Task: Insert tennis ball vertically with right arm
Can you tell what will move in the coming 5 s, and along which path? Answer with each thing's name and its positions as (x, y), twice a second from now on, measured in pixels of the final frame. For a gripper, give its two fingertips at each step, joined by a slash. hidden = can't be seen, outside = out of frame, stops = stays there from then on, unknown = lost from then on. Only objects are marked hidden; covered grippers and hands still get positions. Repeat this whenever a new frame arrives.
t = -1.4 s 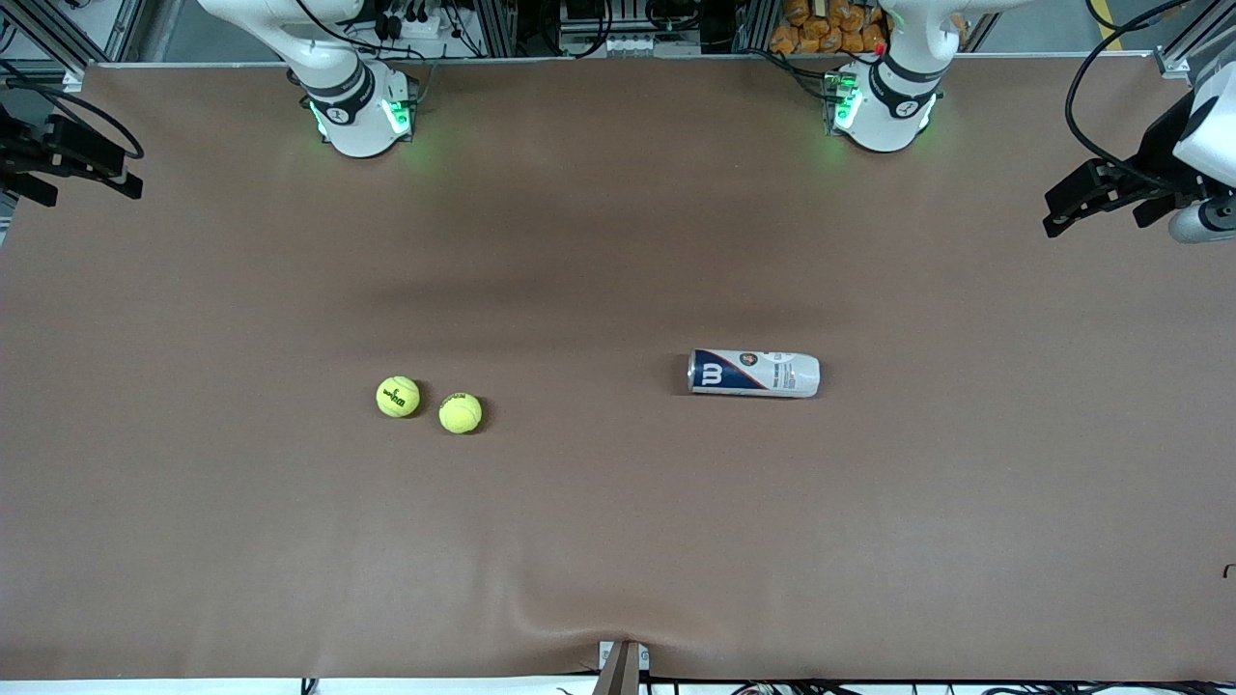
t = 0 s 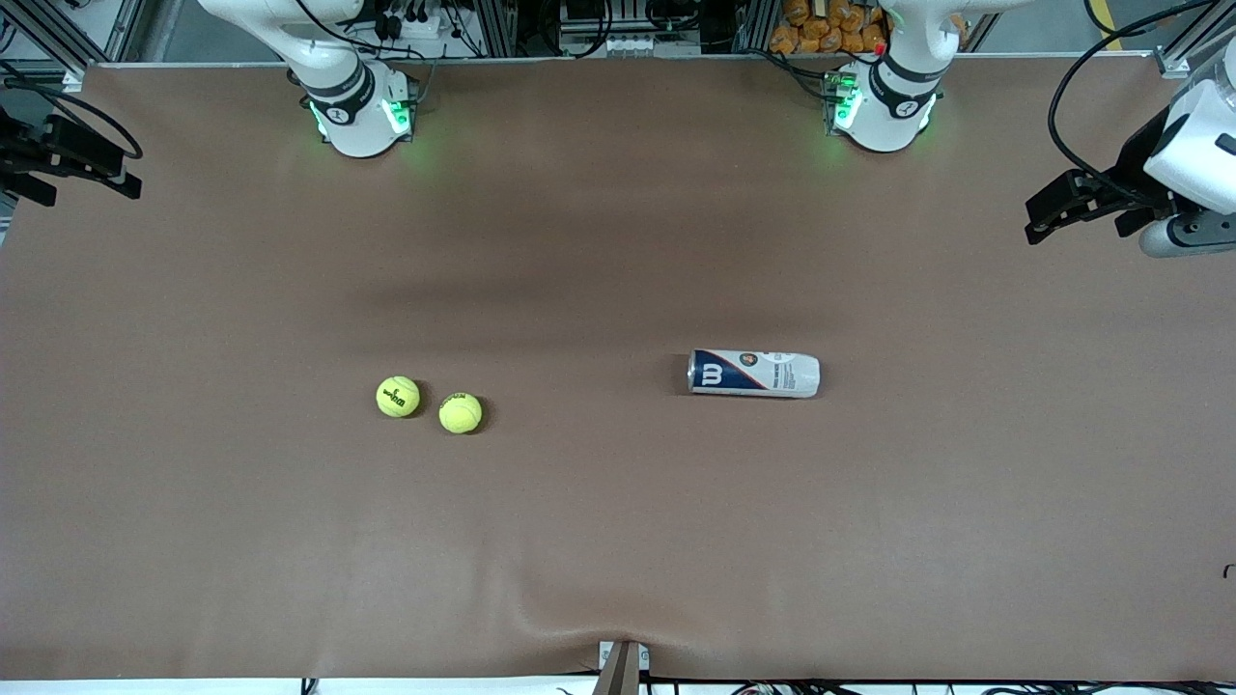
robot's left gripper: (1032, 238)/(1114, 229) (1037, 243)/(1122, 233) (1026, 249)/(1110, 240) (964, 264)/(1046, 262) (891, 273)/(966, 280) (822, 280)/(889, 295) (774, 293)/(831, 315) (753, 307)/(799, 340) (743, 313)/(776, 353) (751, 320)/(774, 366) (757, 330)/(773, 378)

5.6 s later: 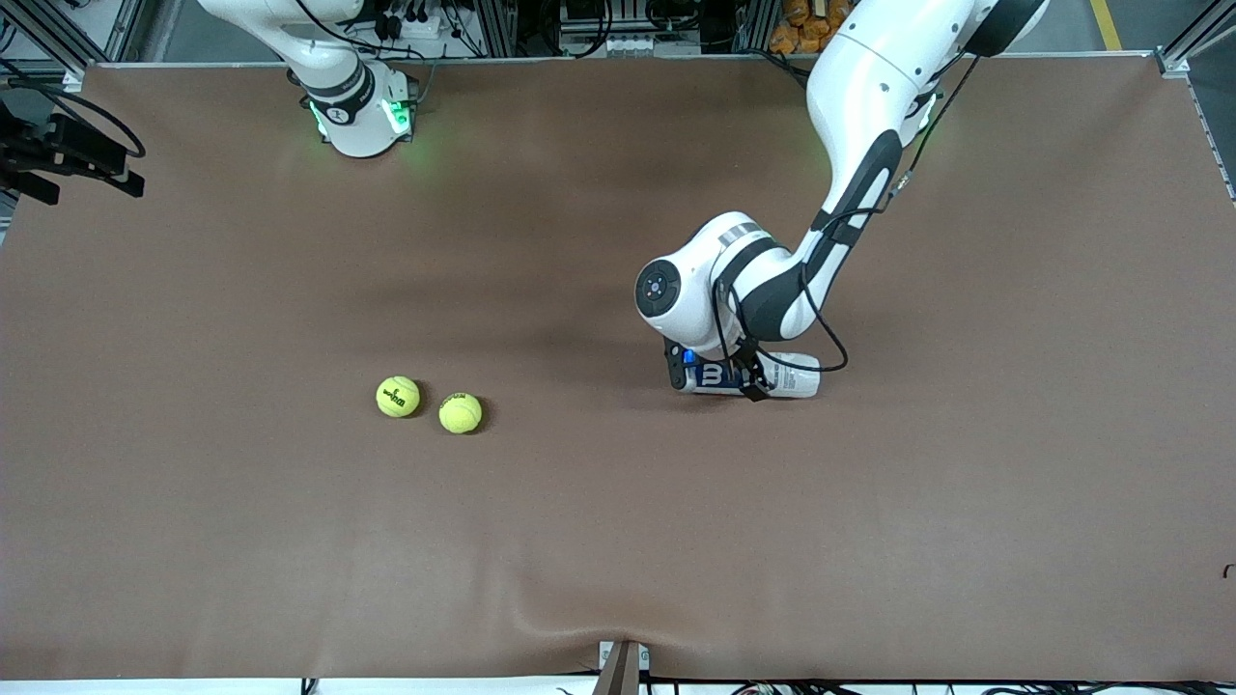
white and blue tennis ball can: (753, 373) (753, 373) (753, 373) (753, 375) (753, 377) (753, 380) (752, 382) (751, 382) (740, 387) (721, 395) (701, 403)
robot's left gripper: (757, 338)/(768, 386) (756, 347)/(765, 394) (755, 350)/(763, 397) (757, 352)/(761, 400) (758, 356)/(761, 404) (759, 360)/(761, 407) (760, 364)/(761, 404) (760, 365)/(761, 404) (756, 368)/(757, 407) (739, 375)/(741, 415) (710, 384)/(714, 425)
robot's right gripper: (61, 196)/(140, 188) (61, 196)/(140, 188) (61, 196)/(140, 188) (57, 196)/(137, 189) (58, 196)/(137, 189) (58, 196)/(137, 189) (58, 196)/(137, 189) (58, 196)/(137, 189) (57, 197)/(136, 191) (49, 206)/(130, 203) (72, 235)/(149, 233)

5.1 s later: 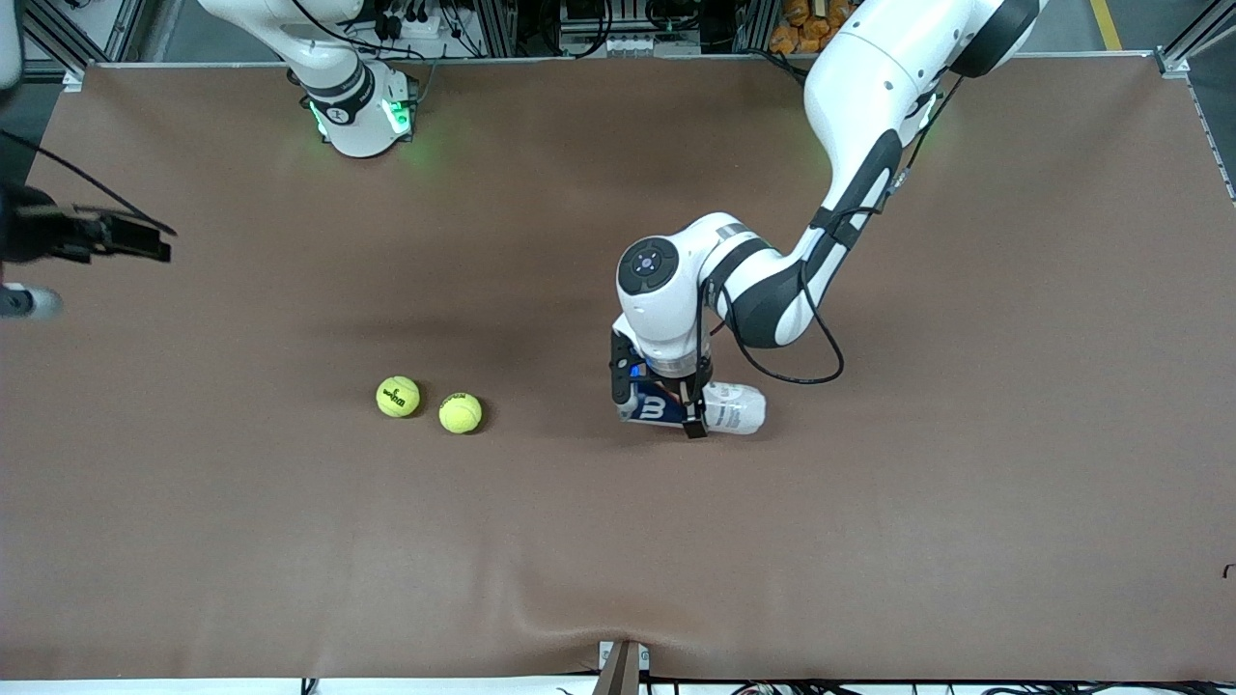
white and blue tennis ball can: (695, 405) (632, 417) (575, 418) (560, 407) (570, 403) (577, 402) stops
yellow tennis ball: (398, 396) (398, 396) (398, 396) (398, 396) (398, 396) (398, 396) (423, 389) (475, 375) (527, 360) (560, 365) (572, 387)
robot's left gripper: (697, 389)/(701, 430) (630, 405)/(645, 445) (566, 415)/(593, 454) (545, 409)/(573, 446) (553, 403)/(579, 437) (559, 400)/(586, 434) stops
robot's right gripper: (91, 255)/(165, 253) (129, 294)/(198, 296) (221, 339)/(281, 347) (318, 363)/(371, 376) (355, 376)/(404, 392) (373, 386)/(419, 401) (374, 383)/(408, 395) (394, 360)/(428, 383) (505, 338)/(532, 369) (558, 351)/(582, 383) (571, 354)/(603, 397)

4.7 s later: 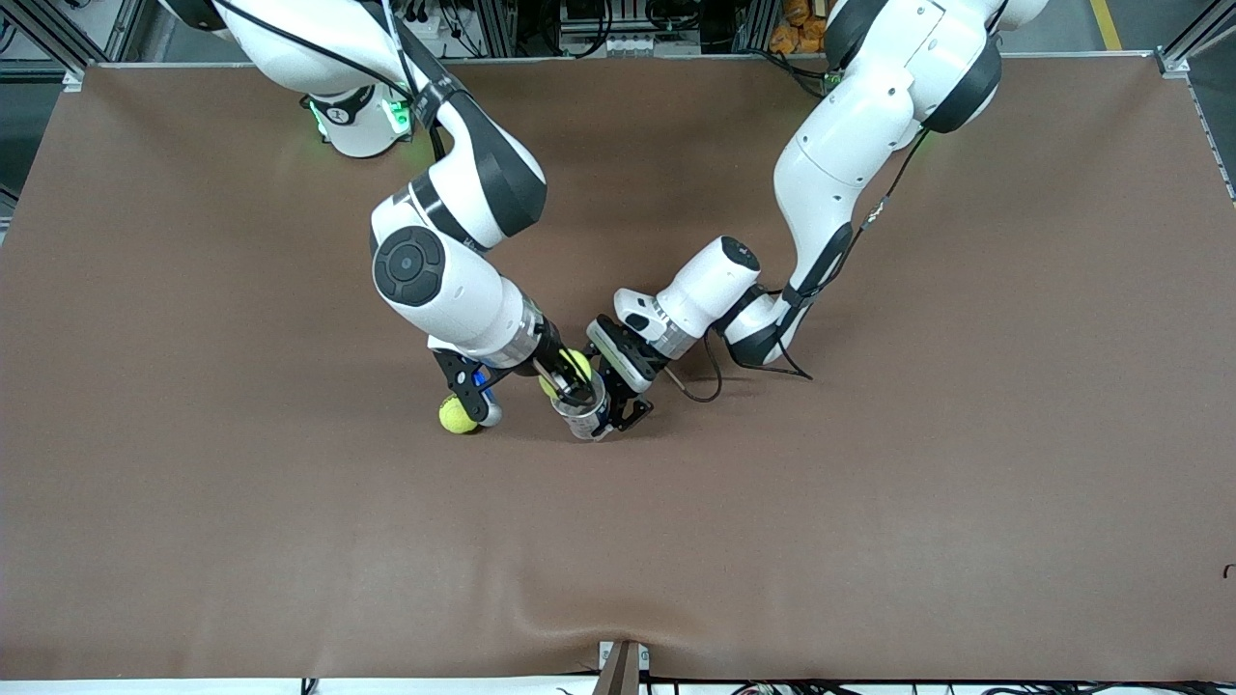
yellow tennis ball: (460, 413) (460, 413) (460, 413) (460, 413) (460, 413) (460, 414) (456, 412) (482, 403) (557, 391) (581, 383) (578, 391)
robot's right gripper: (563, 359)/(586, 391) (578, 349)/(612, 393) (490, 348)/(528, 396) (400, 381)/(440, 423) (431, 388)/(469, 424) (448, 391)/(481, 421) (448, 402)/(473, 424) (466, 380)/(492, 409) (553, 369)/(572, 405) (577, 358)/(598, 393) (573, 366)/(593, 401)

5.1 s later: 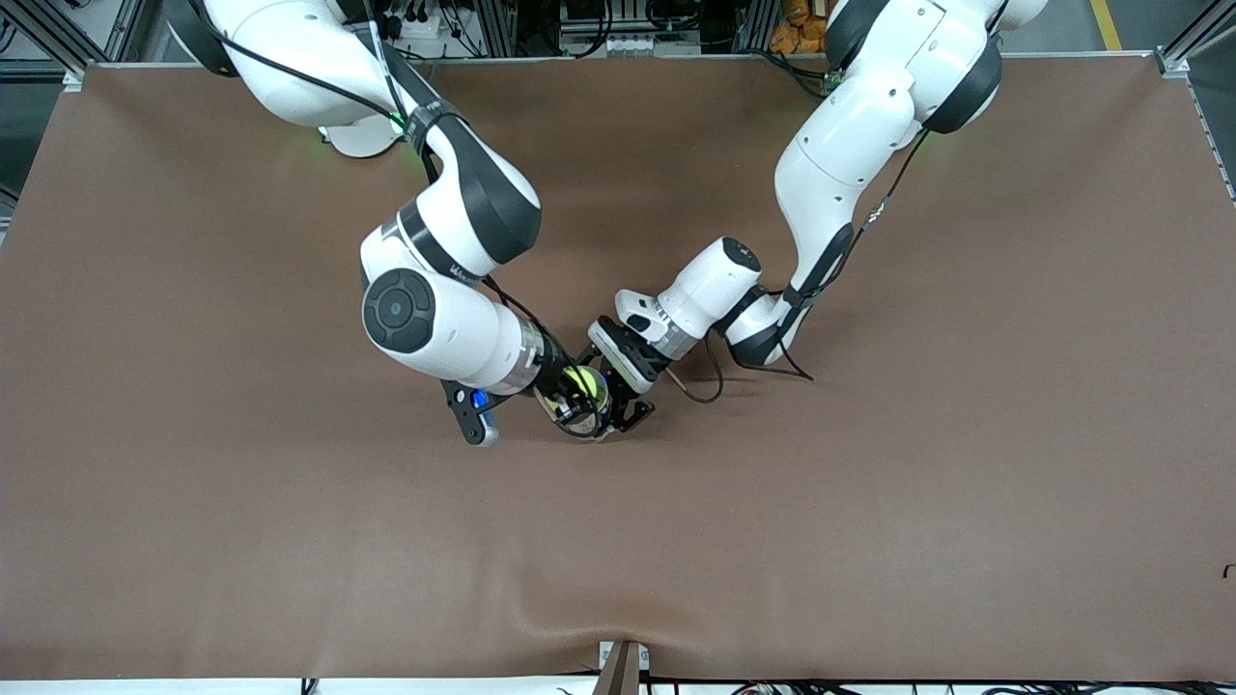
yellow tennis ball: (577, 392) (580, 395) (583, 397) (585, 400) (585, 401) (587, 403) (592, 406) stops
robot's left gripper: (567, 402)/(594, 435) (567, 402)/(594, 436) (567, 402)/(594, 436) (567, 396)/(599, 437) (569, 395)/(602, 436) (594, 400)/(627, 439) (629, 390)/(664, 427) (680, 385)/(720, 420) (715, 390)/(764, 422) (782, 409)/(840, 433) (885, 380)/(953, 397)
robot's right gripper: (572, 367)/(591, 402) (568, 365)/(596, 418) (487, 378)/(524, 426) (378, 395)/(430, 431) (246, 369)/(308, 387) (169, 317)/(239, 326) (163, 271)/(236, 277) (93, 230)/(172, 235) (72, 210)/(157, 214) (63, 195)/(149, 200) (43, 184)/(131, 183)

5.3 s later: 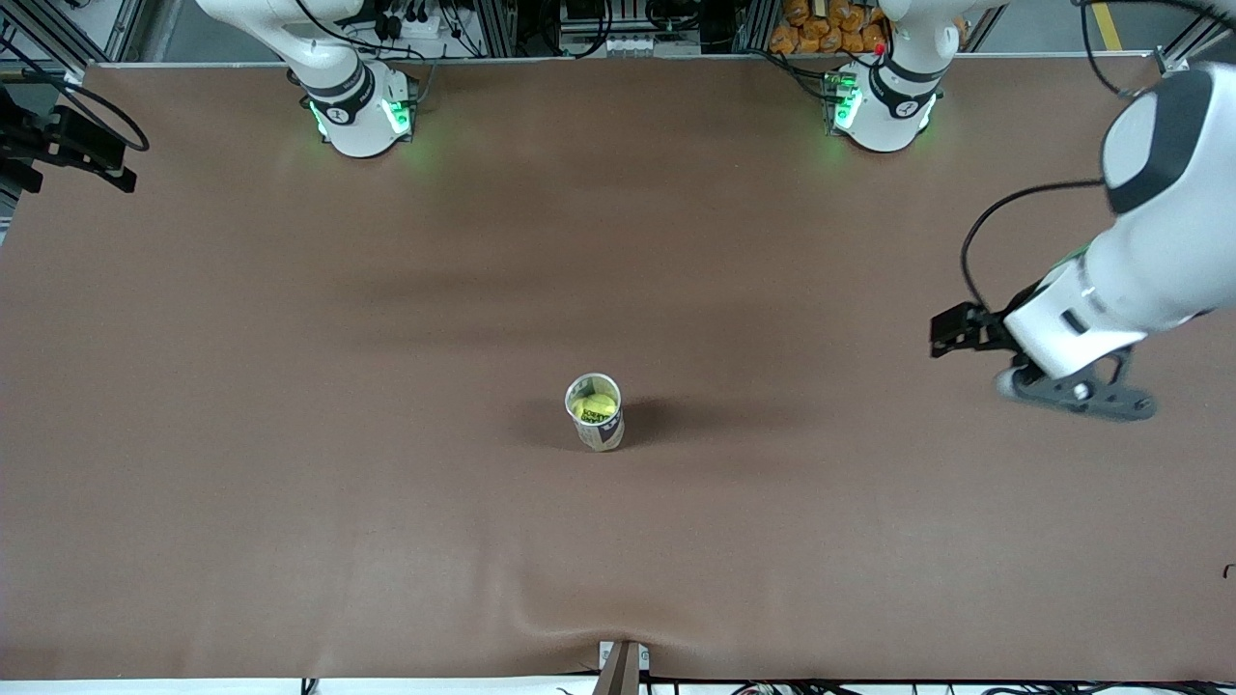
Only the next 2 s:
robot's left gripper: (934, 353)/(1008, 367) (1035, 315)/(1128, 319) (1047, 280)/(1136, 280) (1047, 242)/(1135, 241) (1040, 229)/(1126, 230)

